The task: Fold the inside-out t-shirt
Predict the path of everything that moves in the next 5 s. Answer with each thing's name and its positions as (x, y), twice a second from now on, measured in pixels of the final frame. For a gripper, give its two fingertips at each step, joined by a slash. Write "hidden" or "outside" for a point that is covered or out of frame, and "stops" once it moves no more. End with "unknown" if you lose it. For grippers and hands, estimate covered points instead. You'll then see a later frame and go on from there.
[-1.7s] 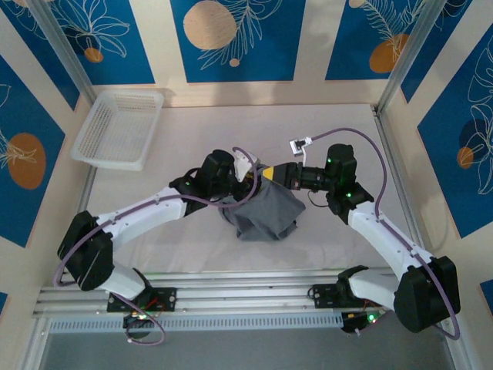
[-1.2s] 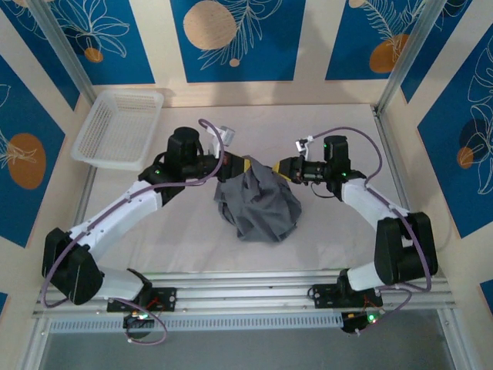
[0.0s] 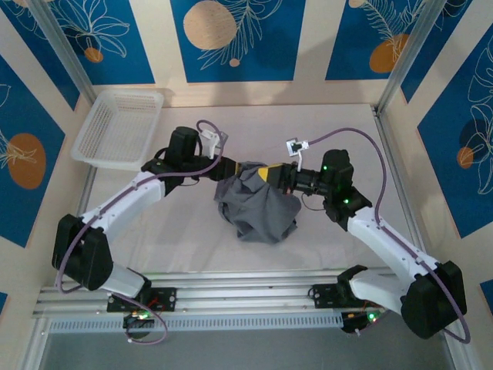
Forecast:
robot's left gripper: (235, 166)/(238, 167) (227, 177)/(236, 181) (239, 179)/(239, 179) (242, 186)/(242, 186) (243, 191)/(243, 191) (223, 193)/(235, 200) (255, 186)/(260, 192) (255, 190)/(255, 190) (250, 172)/(250, 172) (254, 180)/(258, 184) (272, 201)/(273, 202)
robot's right gripper: (259, 171)/(259, 171) (264, 170)/(264, 170) (290, 172)/(290, 172) (269, 190)/(280, 180) (257, 184)/(257, 184) (263, 167)/(263, 167) (263, 167)/(263, 167) (264, 168)/(264, 168) (277, 167)/(277, 168) (284, 174)/(284, 174) (285, 185)/(291, 188)

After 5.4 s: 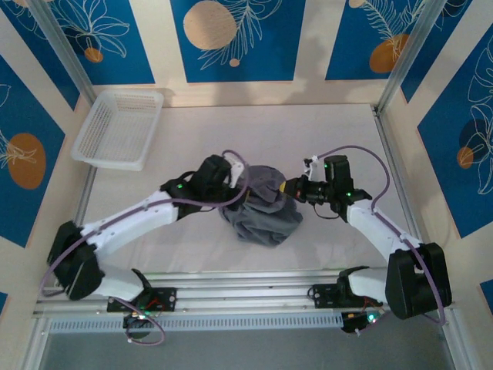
robot's left gripper: (246, 193)/(246, 193) (217, 194)/(231, 200) (237, 181)/(248, 196) (251, 183)/(251, 183) (251, 178)/(251, 178) (254, 179)/(254, 179) (242, 170)/(242, 170) (236, 174)/(236, 174) (240, 172)/(240, 172) (231, 174)/(239, 180) (226, 181)/(236, 191)
robot's right gripper: (281, 188)/(281, 188) (263, 179)/(263, 179) (260, 182)/(260, 182) (272, 175)/(272, 175) (282, 178)/(283, 178) (251, 188)/(263, 183) (259, 181)/(260, 181) (255, 187)/(264, 181) (247, 180)/(247, 180) (262, 178)/(262, 178) (265, 175)/(265, 175)

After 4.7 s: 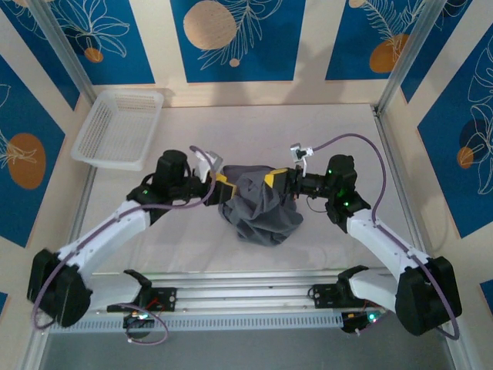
grey t-shirt: (258, 203) (258, 203) (258, 204) (259, 205) (259, 205) (259, 205) (259, 204) (260, 203) (260, 200) (255, 188) (251, 177)
robot's left gripper: (226, 179)/(235, 187) (233, 184)/(245, 190) (252, 182)/(252, 182) (259, 194)/(259, 194) (257, 190)/(262, 191) (262, 190)/(262, 190) (256, 190)/(265, 191) (262, 187)/(262, 187) (238, 167)/(250, 171) (250, 203)/(250, 204) (217, 140)/(217, 140)
robot's right gripper: (265, 176)/(265, 176) (265, 177)/(265, 177) (279, 179)/(279, 179) (285, 189)/(289, 191) (267, 193)/(277, 195) (275, 189)/(287, 189) (279, 188)/(280, 188) (281, 185)/(281, 185) (308, 171)/(308, 171) (311, 166)/(311, 166) (314, 156)/(314, 156)

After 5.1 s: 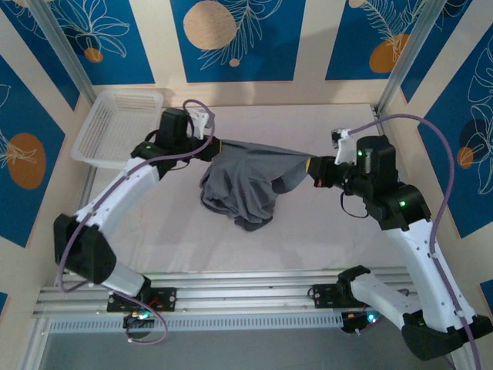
grey t-shirt: (250, 179) (238, 193) (238, 197) (238, 198) (240, 201) (245, 207) stops
robot's left gripper: (219, 144)/(219, 144) (199, 151)/(212, 153) (239, 172)/(257, 181) (249, 190)/(249, 190) (209, 183)/(209, 183) (169, 196)/(185, 196) (251, 193)/(265, 196) (255, 190)/(255, 190) (231, 191)/(231, 191) (229, 191)/(229, 191) (226, 159)/(226, 159)
robot's right gripper: (309, 161)/(309, 161) (229, 205)/(231, 204) (290, 166)/(298, 169) (280, 186)/(290, 190) (268, 178)/(268, 178) (292, 164)/(292, 164) (292, 173)/(292, 173) (317, 181)/(317, 181) (284, 184)/(297, 181) (265, 188)/(274, 181) (270, 168)/(270, 167)

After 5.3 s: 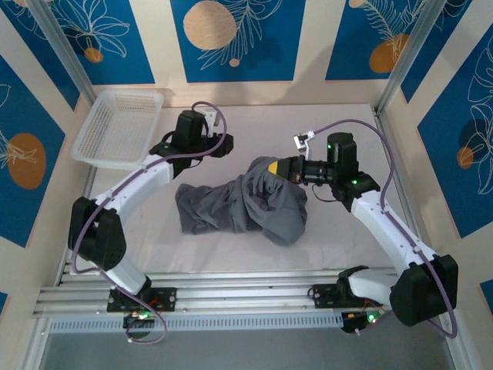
robot's left gripper: (219, 140)/(231, 141) (249, 178)/(259, 179) (262, 172)/(262, 172) (261, 169)/(261, 169) (271, 184)/(285, 189) (261, 201)/(261, 201) (248, 200)/(248, 200) (237, 176)/(247, 181) (256, 180)/(262, 187) (269, 168)/(269, 168) (269, 166)/(269, 166)
robot's right gripper: (270, 168)/(270, 168) (272, 165)/(272, 165) (286, 167)/(286, 167) (291, 173)/(291, 173) (294, 184)/(303, 188) (282, 189)/(294, 193) (284, 188)/(284, 188) (276, 167)/(276, 167) (270, 170)/(270, 170) (276, 172)/(278, 174) (286, 182)/(288, 182)

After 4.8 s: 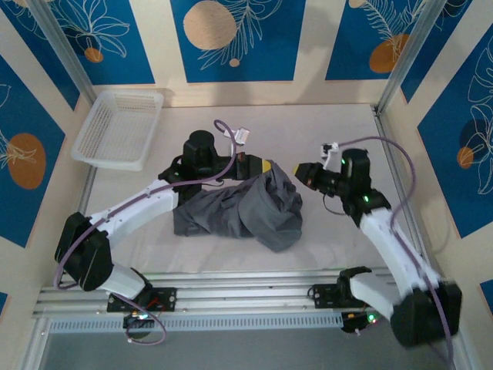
robot's left gripper: (269, 165)/(269, 165) (269, 165)/(269, 165) (246, 162)/(246, 162) (233, 169)/(245, 173) (251, 177)/(251, 177) (249, 164)/(249, 164) (254, 171)/(254, 171) (254, 172)/(254, 172) (253, 172)/(253, 172) (252, 172)/(252, 172) (251, 168)/(252, 168)
robot's right gripper: (293, 170)/(293, 170) (269, 186)/(277, 185) (269, 180)/(269, 180) (269, 177)/(269, 177) (271, 179)/(271, 179) (288, 186)/(295, 185) (260, 179)/(269, 172) (261, 173)/(271, 168) (273, 174)/(283, 171) (288, 184)/(290, 184) (283, 202)/(284, 202)

